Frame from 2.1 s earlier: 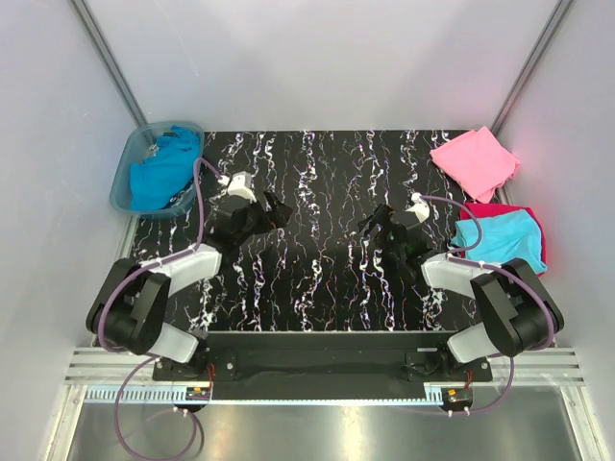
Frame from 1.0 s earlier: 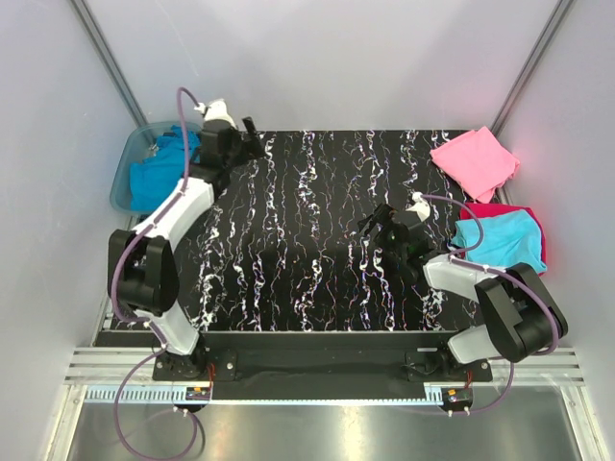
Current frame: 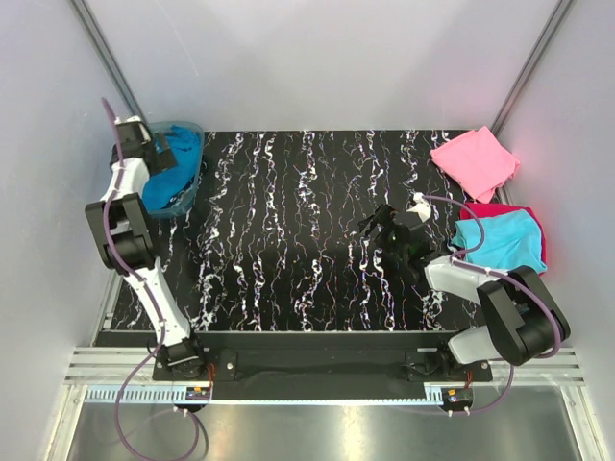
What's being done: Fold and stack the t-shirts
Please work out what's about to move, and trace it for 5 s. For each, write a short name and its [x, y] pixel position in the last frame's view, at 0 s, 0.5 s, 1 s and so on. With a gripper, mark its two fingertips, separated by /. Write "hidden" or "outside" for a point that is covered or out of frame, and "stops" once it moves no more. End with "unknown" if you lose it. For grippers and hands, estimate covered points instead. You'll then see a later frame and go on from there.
blue t-shirt: [163, 170] [163, 170] [165, 169] [178, 159] [212, 150] [292, 212] [314, 231] [301, 224] [287, 209] [305, 183] [304, 190]
translucent teal plastic bin: [158, 170] [158, 170] [159, 169] [164, 168] [171, 167] stops
robot's left gripper: [143, 175]/[170, 164] [133, 195]/[159, 183] [150, 190]/[150, 190] [165, 167]/[165, 167] [248, 101]/[248, 101] [292, 194]/[292, 194] [287, 216]/[287, 216] [263, 172]/[263, 172] [276, 176]/[276, 176] [288, 134]/[288, 134] [290, 139]/[290, 139]
robot's right gripper: [361, 224]/[383, 236] [361, 222]/[383, 234] [362, 222]/[384, 235] [361, 221]/[383, 234] [361, 223]/[382, 235] [378, 221]/[400, 234] [378, 227]/[401, 241] [365, 229]/[388, 242] [343, 233]/[363, 243] [345, 228]/[365, 237] [348, 228]/[368, 237]

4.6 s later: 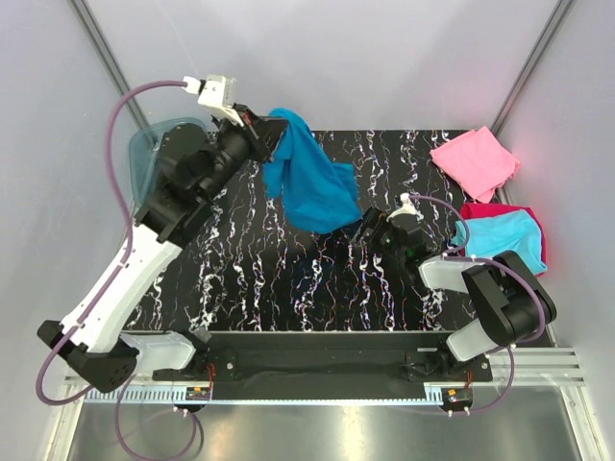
blue t-shirt: [309, 176] [302, 195] [296, 215] [284, 224] [268, 222] stops
robot's left gripper: [287, 120]/[287, 120] [291, 154]/[291, 154] [275, 161]/[276, 161] [229, 176]/[229, 176] [208, 165]/[223, 159] [234, 194]/[247, 189] [247, 220]/[276, 215] [244, 219]/[272, 213] [243, 222]/[266, 211] [236, 223]/[260, 211] [234, 226]/[259, 214]
robot's right gripper: [345, 228]/[365, 237] [349, 229]/[369, 238] [349, 227]/[369, 236] [350, 229]/[370, 238] [348, 229]/[368, 238] [327, 235]/[345, 244] [309, 248]/[334, 250] [318, 228]/[343, 232] [312, 242]/[336, 248] [291, 245]/[311, 250] [317, 248]/[317, 248]

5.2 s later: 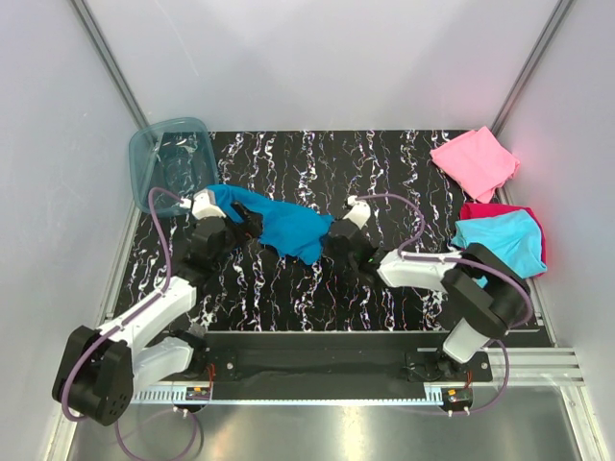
blue t-shirt: [270, 223] [301, 223] [346, 226] [350, 224] [354, 223] [357, 225] [357, 226] [347, 223] [371, 230] [350, 229] [359, 241]
robot's left gripper: [235, 227]/[260, 215] [237, 225]/[263, 215] [240, 224]/[267, 215] [264, 239]/[290, 234] [296, 252]/[321, 250] [307, 256]/[324, 255] [310, 251]/[310, 251] [279, 198]/[279, 198] [261, 209]/[261, 209] [232, 192]/[232, 192] [251, 210]/[251, 210]
robot's right gripper: [324, 239]/[324, 239] [355, 198]/[355, 198] [385, 179]/[385, 179] [380, 174]/[380, 174] [386, 180]/[386, 180] [390, 183]/[390, 183] [393, 186]/[393, 186] [410, 181]/[410, 181] [460, 170]/[460, 170] [458, 174]/[458, 174] [466, 197]/[466, 197]

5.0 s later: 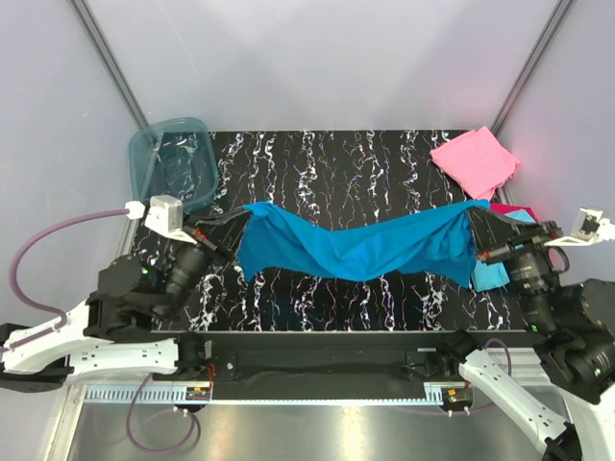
blue t-shirt: [360, 242] [350, 285] [348, 282] [345, 274] [341, 263] [338, 254] stops
robot's left gripper: [251, 211]/[251, 211] [264, 235]/[264, 235] [253, 229]/[253, 229] [262, 211]/[262, 211] [239, 204]/[239, 204] [228, 207]/[253, 198] [253, 218]/[279, 212] [260, 252]/[285, 249] stops
robot's right gripper: [468, 200]/[468, 200] [425, 236]/[425, 236] [407, 244]/[407, 244] [399, 217]/[399, 217] [415, 207]/[415, 207] [397, 185]/[419, 201] [404, 199]/[423, 214] [402, 243]/[419, 258] [401, 259]/[419, 276] [406, 269]/[412, 275] [406, 266]/[411, 271]

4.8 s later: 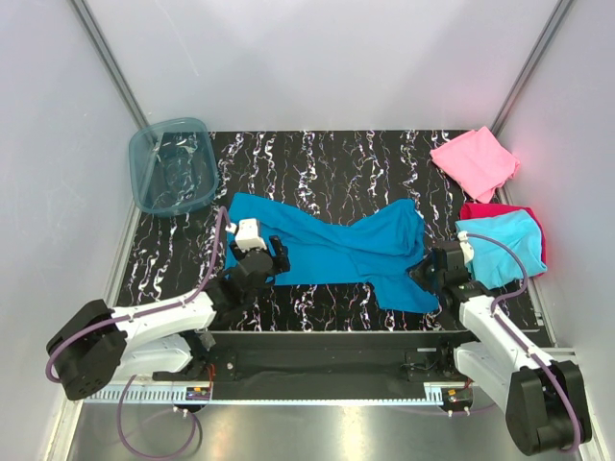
robot's left gripper: [261, 250]/[285, 247] [261, 250]/[285, 247] [261, 248]/[284, 245] [257, 243]/[280, 240] [255, 242]/[278, 240] [251, 241]/[274, 238] [251, 241]/[274, 238] [234, 230]/[256, 220] [245, 229]/[264, 219] [250, 222]/[268, 213] [248, 214]/[267, 204]
robot's right gripper: [408, 270]/[409, 271] [405, 263]/[413, 271] [406, 257]/[414, 264] [406, 257]/[414, 264] [405, 260]/[413, 267] [408, 265]/[408, 265] [411, 225]/[411, 225] [400, 197]/[400, 197] [400, 189]/[400, 189] stops

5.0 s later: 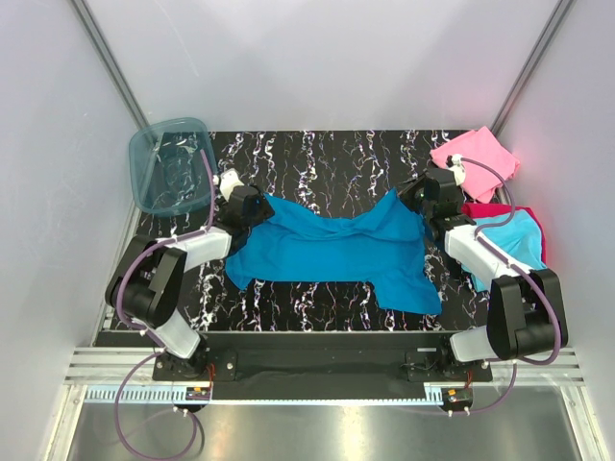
blue t-shirt: [334, 250] [334, 250] [334, 250] [334, 250] [333, 242] [333, 238] [334, 238] [337, 245] [364, 268] [329, 245] [314, 235]
robot's left gripper: [248, 214]/[267, 204] [249, 218]/[268, 209] [256, 218]/[261, 216] [259, 214]/[259, 214] [254, 199]/[254, 199] [241, 173]/[241, 173] [237, 192]/[237, 192] [191, 186]/[191, 186] [176, 194]/[176, 194] [184, 160]/[184, 160] [230, 158]/[230, 158]
robot's right gripper: [398, 187]/[398, 187] [398, 187]/[398, 187] [398, 186]/[398, 186] [398, 187]/[398, 187] [400, 184]/[400, 184] [422, 158]/[422, 158] [445, 168]/[445, 168] [501, 182]/[501, 182] [572, 209]/[572, 209] [497, 111]/[497, 111] [419, 147]/[419, 147]

